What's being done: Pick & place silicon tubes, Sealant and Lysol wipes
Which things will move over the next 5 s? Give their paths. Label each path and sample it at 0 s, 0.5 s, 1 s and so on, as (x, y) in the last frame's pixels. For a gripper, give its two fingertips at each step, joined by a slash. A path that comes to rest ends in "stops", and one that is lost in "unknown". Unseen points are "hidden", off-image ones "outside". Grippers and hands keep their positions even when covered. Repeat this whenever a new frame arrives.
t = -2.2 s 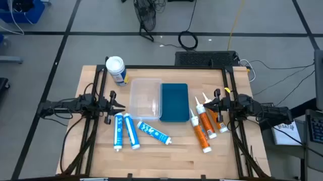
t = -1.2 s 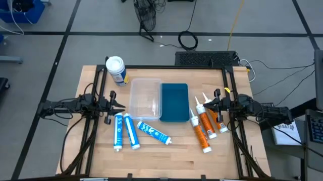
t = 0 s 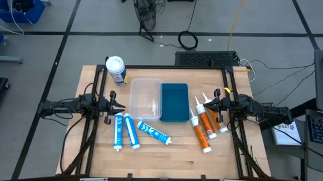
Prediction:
orange sealant tube: (215, 114) (215, 114) (215, 114) (215, 114) (215, 114) (215, 114) (216, 115) (211, 113) (201, 107) (192, 102) (183, 100)
robot's right gripper: (203, 106)/(203, 106) (203, 106)/(203, 106) (204, 104)/(204, 104) (205, 97)/(205, 97) (209, 107)/(213, 101) (215, 111)/(221, 106) (212, 116)/(218, 112) (214, 118)/(219, 115) (203, 107)/(207, 104) (185, 102)/(187, 98) (173, 97)/(177, 93)

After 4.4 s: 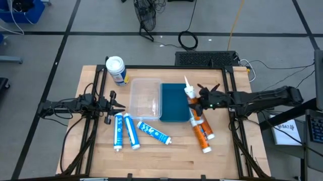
orange sealant tube: (193, 102) (185, 101) (177, 99) (171, 98) (171, 99) (171, 102) (170, 102) (168, 103) (166, 104) (165, 105) (164, 106)
robot's right gripper: (188, 103)/(190, 100) (175, 97)/(178, 94) (167, 97)/(170, 94) (165, 98)/(169, 95) (164, 100)/(167, 97) (166, 102)/(169, 99) (164, 104)/(170, 98) (163, 107)/(167, 99) (172, 111)/(174, 101) (171, 117)/(172, 107) (167, 117)/(169, 106)

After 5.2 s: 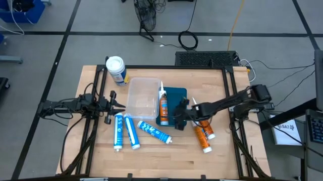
orange sealant tube: (164, 106) (164, 106) (164, 106) (162, 106) (161, 106) (161, 106) (161, 106) (161, 106) (160, 106) (158, 106) (157, 107)
orange sealant tube: (200, 132) (200, 132) (200, 133) (199, 133) (195, 132) (188, 126) (174, 110) (168, 105) (168, 106) (167, 107) (168, 109)
blue silicone tube: (118, 132) (118, 132) (118, 132) (117, 132) (115, 132) (113, 133) (111, 133) (111, 134) (112, 133) stops
teal tray: (171, 107) (171, 107) (171, 107) (169, 107) (168, 108) (168, 108) (168, 108) (168, 108) (168, 108) (166, 108) (165, 109)
clear plastic container: (143, 99) (143, 99) (143, 99) (140, 98) (139, 98) (139, 98) (139, 98) (139, 98) (139, 98) (134, 97) (131, 96)
robot's right gripper: (173, 117)/(176, 107) (193, 135)/(200, 129) (195, 137)/(202, 131) (197, 138)/(201, 135) (194, 137)/(199, 133) (183, 129)/(186, 125) (167, 109)/(170, 105) (162, 109)/(165, 105) stops

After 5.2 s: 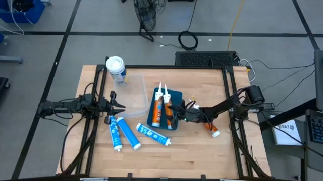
orange sealant tube: (204, 120) (204, 120) (204, 120) (205, 119) (206, 117) (206, 115) (206, 113) (209, 110) (211, 108) stops
robot's right gripper: (162, 114)/(165, 106) (162, 109)/(164, 102) (196, 118)/(197, 116) (203, 132)/(208, 125) (200, 135)/(204, 129) (191, 134)/(191, 126) (188, 121)/(189, 112) (189, 104)/(193, 96) (200, 106)/(204, 98) (212, 109)/(216, 101) (216, 98)/(222, 92)

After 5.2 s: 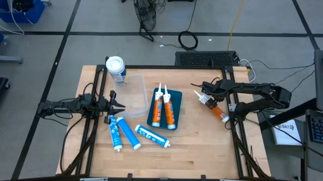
orange sealant tube: (213, 107) (207, 114) (203, 119) (202, 121) (201, 122) stops
robot's right gripper: (214, 102)/(220, 97) (209, 104)/(215, 100) (207, 112)/(211, 107) (203, 121)/(207, 115) (200, 126)/(204, 120) (199, 127)/(202, 121) stops

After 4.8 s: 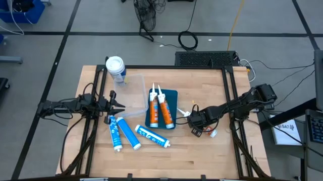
orange sealant tube: (198, 123) (199, 123) (204, 116) (207, 112) (207, 107) (202, 104) (197, 111) (194, 114) (187, 109) (175, 98) (170, 95)
robot's right gripper: (198, 128)/(201, 123) (198, 126)/(202, 121) (203, 119)/(207, 115) (205, 115)/(209, 110) (206, 109)/(209, 105) (199, 102)/(203, 96) (191, 114)/(192, 107) (191, 119)/(190, 113) (184, 112)/(184, 107) (169, 101)/(170, 96) (165, 97)/(167, 93)

